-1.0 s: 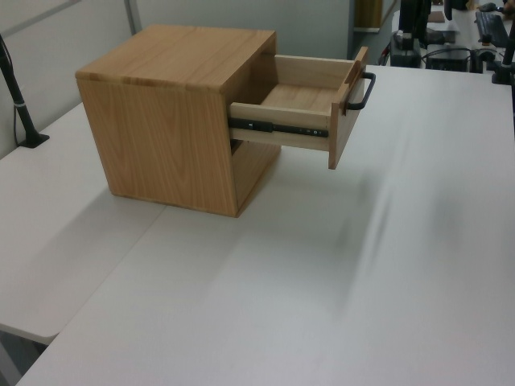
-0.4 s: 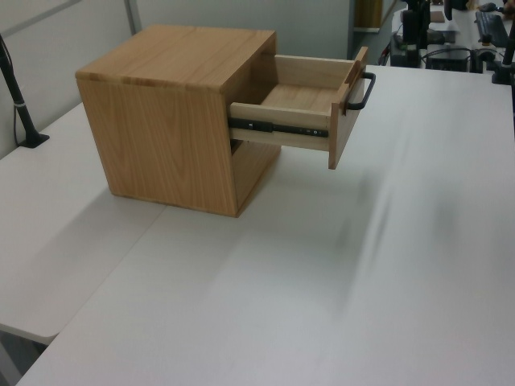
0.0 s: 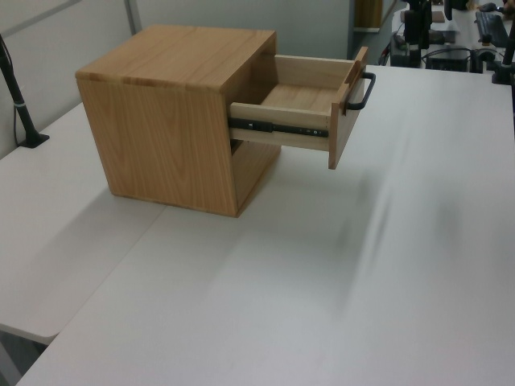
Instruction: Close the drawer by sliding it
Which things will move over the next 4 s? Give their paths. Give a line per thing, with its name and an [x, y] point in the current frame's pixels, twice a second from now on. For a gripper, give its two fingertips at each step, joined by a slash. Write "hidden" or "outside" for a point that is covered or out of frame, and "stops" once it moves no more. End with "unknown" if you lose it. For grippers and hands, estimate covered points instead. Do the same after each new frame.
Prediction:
wooden drawer with black handle: [296, 105] [296, 105] [291, 105] [268, 101] [234, 97] [204, 93] stops
gripper: [425, 48]/[416, 61] [423, 52]/[418, 62] [402, 83]/[402, 83] [345, 104]/[345, 104] [307, 99]/[307, 99] [274, 93]/[274, 93] [271, 91]/[271, 92] [336, 68]/[328, 75] [394, 42]/[376, 58]

